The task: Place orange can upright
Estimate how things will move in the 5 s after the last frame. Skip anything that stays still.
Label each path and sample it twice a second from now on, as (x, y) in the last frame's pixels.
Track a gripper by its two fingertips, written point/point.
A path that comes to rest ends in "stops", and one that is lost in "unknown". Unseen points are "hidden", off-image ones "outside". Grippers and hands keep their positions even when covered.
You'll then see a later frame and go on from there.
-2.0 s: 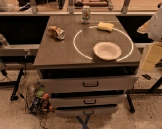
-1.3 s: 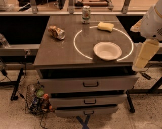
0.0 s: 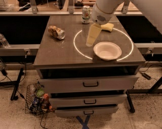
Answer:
orange can: (57, 33) (57, 33) (57, 33) (57, 33) (57, 33) (57, 33) (57, 33) (57, 32) (58, 30) (57, 26) (56, 24)
robot gripper: (89, 45)/(94, 25) (80, 44)/(87, 26) (66, 41)/(74, 24) (55, 39)/(65, 24) (50, 38)/(61, 24) (46, 37)/(59, 25) (45, 38)/(60, 26) (48, 36)/(58, 27) (50, 33)/(58, 26) (47, 26)/(54, 20) (46, 24)/(54, 18)

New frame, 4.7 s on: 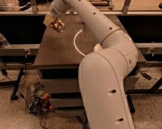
orange can: (56, 24) (56, 24) (61, 27) (68, 31) (71, 30) (73, 27) (81, 21) (91, 17) (96, 19) (100, 23) (102, 27)
robot gripper: (46, 24)/(53, 18) (46, 24)/(54, 18) (51, 25)/(58, 19) (59, 27)/(65, 21) (63, 26)/(69, 20) (64, 23)/(71, 17) (73, 16)/(79, 11) (83, 12)/(89, 7) (89, 14)/(96, 9) (93, 19)/(101, 13) (96, 23)/(104, 18)

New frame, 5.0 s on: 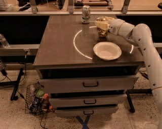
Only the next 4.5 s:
orange can: (102, 27) (105, 28) (106, 28) (108, 29) (109, 29) (109, 29) (109, 30) stops
robot gripper: (96, 23)/(104, 18) (98, 24)/(106, 19) (100, 25)/(109, 19) (102, 25)/(111, 20) (104, 26)/(113, 21) (104, 25)/(113, 20) (101, 27)/(115, 20) (101, 28)/(120, 17) (108, 22)/(132, 9) (112, 18)/(139, 4)

